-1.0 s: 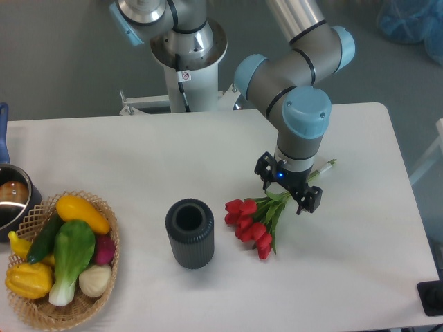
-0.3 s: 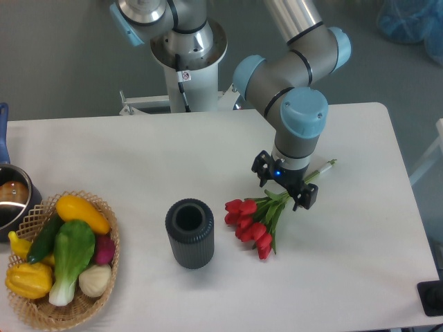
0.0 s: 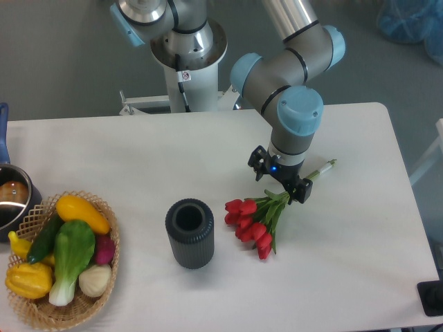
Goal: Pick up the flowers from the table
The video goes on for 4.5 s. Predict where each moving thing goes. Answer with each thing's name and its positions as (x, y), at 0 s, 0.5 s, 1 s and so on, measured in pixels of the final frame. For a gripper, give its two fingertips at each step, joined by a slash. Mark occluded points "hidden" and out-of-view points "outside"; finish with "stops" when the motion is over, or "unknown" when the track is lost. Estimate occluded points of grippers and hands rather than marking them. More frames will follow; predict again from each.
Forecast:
bunch of red tulips: (269, 210) (269, 210) (269, 210) (270, 212) (271, 213) (292, 205) (305, 196) stops
gripper: (288, 198)/(259, 177) (292, 207)/(263, 185) (283, 217)/(255, 194) (275, 213)/(258, 199) (268, 213)/(267, 212) (295, 203)/(295, 203) (305, 195)/(305, 195) (304, 195)/(304, 195) (304, 195)/(304, 195) (303, 201)/(303, 201)

